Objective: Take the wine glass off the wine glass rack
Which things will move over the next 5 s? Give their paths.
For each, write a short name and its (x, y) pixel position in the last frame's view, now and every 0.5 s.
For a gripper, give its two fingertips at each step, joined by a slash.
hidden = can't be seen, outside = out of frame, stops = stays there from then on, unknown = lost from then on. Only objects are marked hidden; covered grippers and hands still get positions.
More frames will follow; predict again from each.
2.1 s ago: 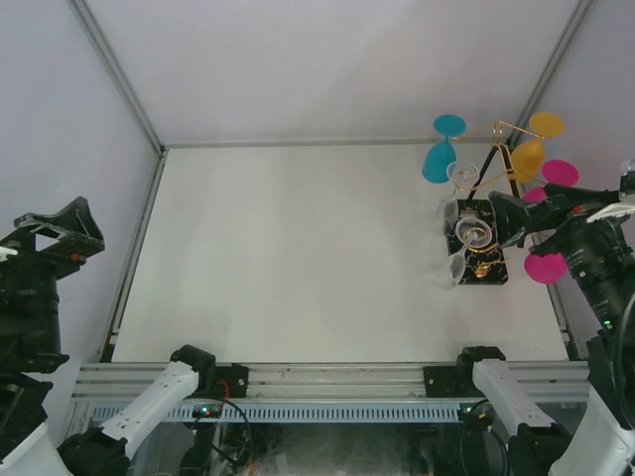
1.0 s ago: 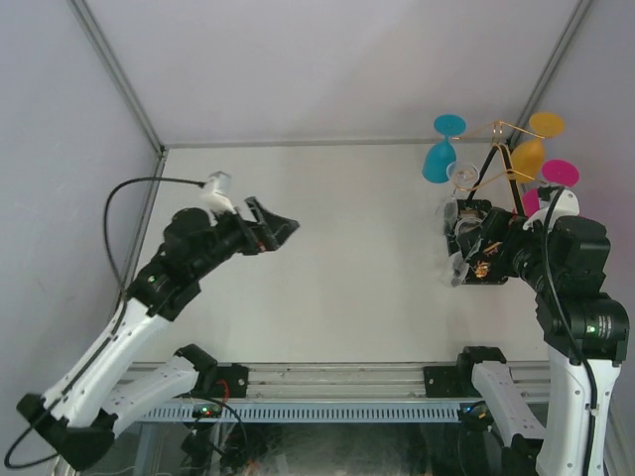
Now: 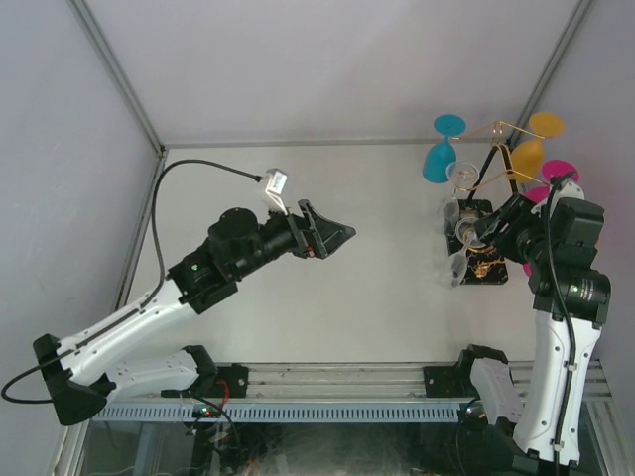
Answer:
clear wine glass: (462, 255) (462, 256) (463, 257) (463, 259) (470, 259) (469, 256) (472, 254) (469, 255) (474, 259) (485, 257) (484, 241)
robot's left gripper: (327, 226)/(351, 229) (267, 227)/(296, 225) (260, 230)/(289, 228) (258, 231)/(288, 229) (257, 233)/(287, 230) (256, 235)/(286, 232) (252, 235)/(282, 230) (247, 236)/(277, 230) (240, 235)/(271, 228) (229, 235)/(259, 227) (223, 237)/(252, 228)
robot's right gripper: (477, 223)/(496, 234) (475, 225)/(491, 235) (474, 229)/(486, 237) (473, 231)/(481, 238) (475, 237)/(477, 239) (476, 237)/(478, 241) (480, 233)/(482, 235) (479, 233)/(479, 234) (486, 241)/(486, 242) (498, 239)/(499, 240) (492, 218)/(493, 219)

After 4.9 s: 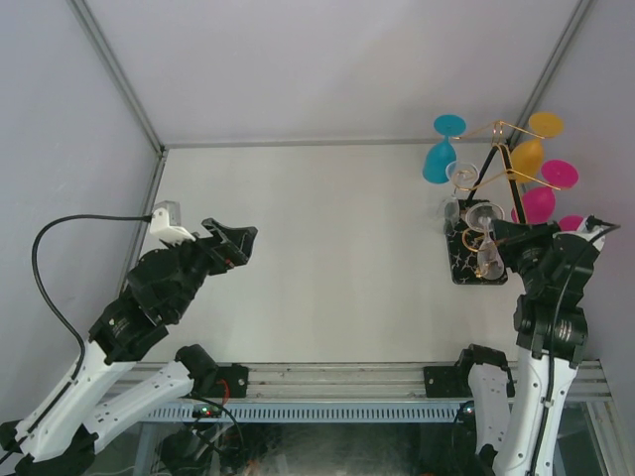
clear wine glass: (488, 244) (466, 231) (410, 235) (368, 255) (339, 267) (334, 268) (330, 272) (327, 273) (320, 281) (312, 290) (308, 296)
robot's left gripper: (224, 237)/(253, 228) (229, 238)/(259, 230) (272, 233)/(295, 233) (323, 255)/(330, 260) (327, 265)/(329, 268) (325, 268)/(325, 268) (320, 273)/(320, 273) (318, 274)/(318, 274) (287, 257)/(300, 267) (249, 253)/(271, 256) (247, 253)/(276, 255)
robot's right gripper: (496, 221)/(496, 222) (472, 213)/(472, 214) (420, 228)/(421, 228) (366, 249)/(367, 248) (348, 260)/(348, 260) (342, 266)/(345, 263) (330, 287)/(336, 281) (326, 281)/(326, 281) (328, 296)/(329, 295) (321, 338)/(322, 336) (329, 344)/(329, 343)

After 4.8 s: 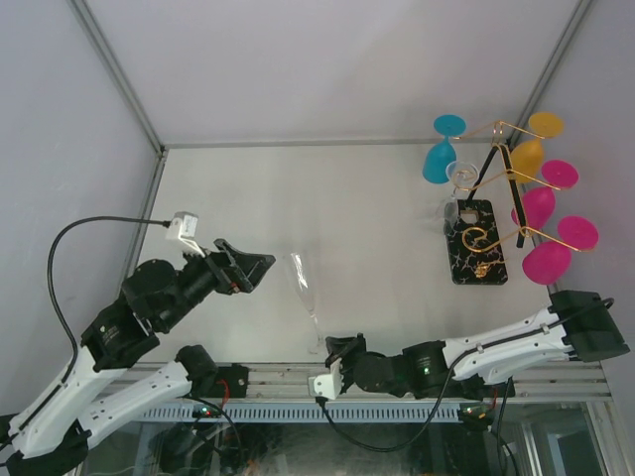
clear wine glass: (307, 296) (309, 296) (311, 298) (313, 300) (315, 303) (313, 304) (307, 299) (298, 291) (265, 263) (261, 248) (260, 233)
robot's left gripper: (247, 256)/(273, 256) (262, 247)/(292, 250) (297, 258)/(320, 271) (308, 275)/(319, 287) (309, 284)/(313, 291) (305, 292)/(311, 302) (309, 300)/(309, 300) (292, 288)/(292, 288) (264, 255)/(264, 255) (267, 234)/(267, 234) (266, 214)/(266, 214)
robot's right gripper: (326, 342)/(326, 341) (332, 341)/(332, 340) (332, 343)/(332, 342) (333, 341)/(333, 340) (339, 336)/(339, 335) (342, 337)/(342, 336) (344, 336)/(344, 335) (342, 338)/(342, 320) (332, 332)/(348, 305) (340, 308)/(366, 285) (341, 322)/(366, 299)

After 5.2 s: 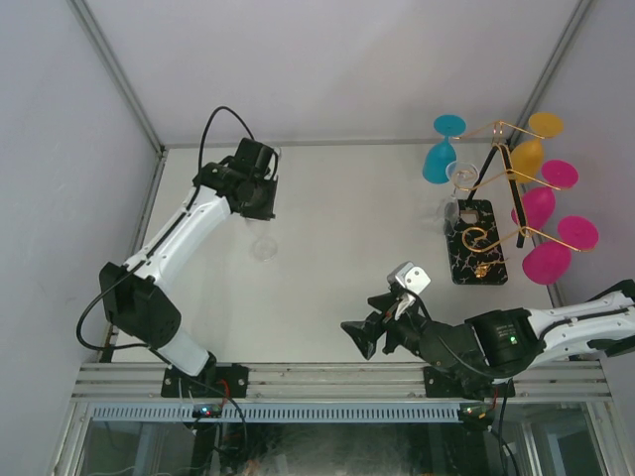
robot's left gripper: (267, 217)/(267, 217) (264, 219)/(268, 220) (259, 212)/(268, 214) (250, 203)/(265, 205) (211, 241)/(244, 243) (202, 276)/(232, 277) (200, 278)/(231, 277) (185, 276)/(217, 271) (188, 275)/(221, 268) stops
robot's right gripper: (345, 321)/(369, 299) (347, 321)/(372, 300) (347, 322)/(372, 301) (353, 318)/(378, 296) (369, 307)/(395, 287) (399, 298)/(422, 282) (422, 224)/(455, 222) (446, 185)/(470, 198) (466, 179)/(483, 195) (483, 172)/(495, 186) (475, 171)/(485, 183)

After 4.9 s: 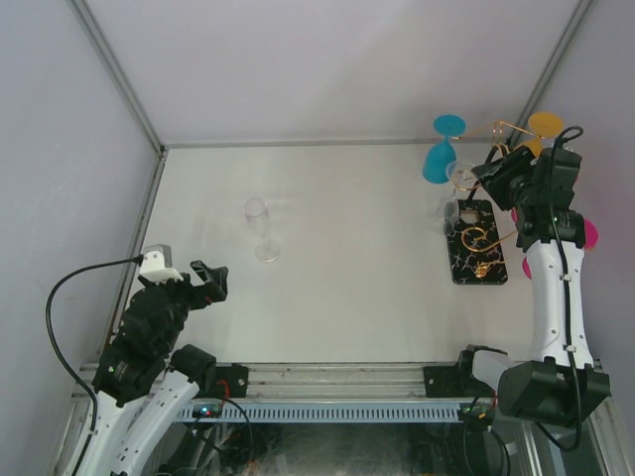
clear wine glass: (452, 198) (449, 195) (450, 197) (452, 198) (451, 199) (457, 200) (460, 198) (456, 198) (468, 200) (473, 199) (485, 192)
robot's left gripper: (191, 274)/(224, 267) (191, 274)/(224, 268) (191, 274)/(224, 268) (190, 274)/(223, 267) (189, 275)/(222, 267) (188, 275)/(222, 267) (178, 276)/(212, 265) (173, 280)/(206, 268) stops
robot's right gripper: (476, 170)/(485, 183) (469, 179)/(476, 188) (470, 178)/(477, 187) (475, 175)/(482, 183) (470, 173)/(476, 180) (463, 177)/(465, 180) (468, 176)/(469, 177) (465, 176)/(465, 177) (475, 181)/(475, 182) (484, 180)/(484, 181) (491, 171)/(491, 172)

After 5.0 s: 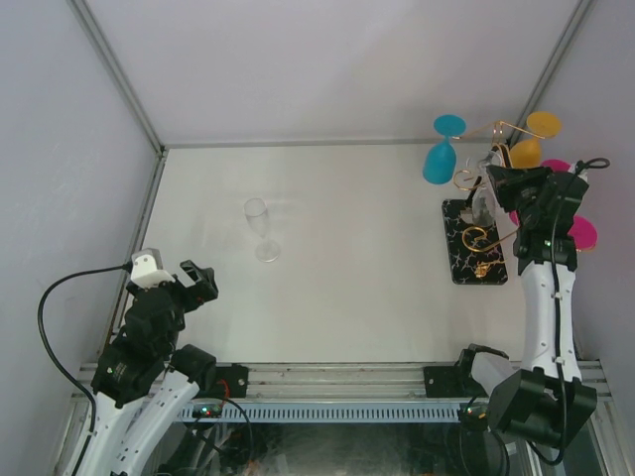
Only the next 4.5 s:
clear wine glass: (486, 191) (466, 185) (443, 182) (403, 199) (373, 244) (350, 294) (333, 316) (333, 308) stops
robot's left gripper: (175, 281)/(209, 269) (175, 281)/(209, 269) (175, 281)/(209, 269) (176, 281)/(210, 269) (181, 279)/(214, 267) (228, 269)/(245, 266) (275, 292)/(280, 297) (311, 312)/(321, 317) (323, 302)/(327, 305) (329, 308)/(331, 310)
robot's right gripper: (490, 168)/(490, 169) (467, 159)/(467, 160) (448, 161)/(448, 162) (403, 188)/(404, 188) (384, 246)/(384, 246) (358, 296)/(358, 295) (340, 321)/(341, 321) (342, 311)/(342, 311) stops

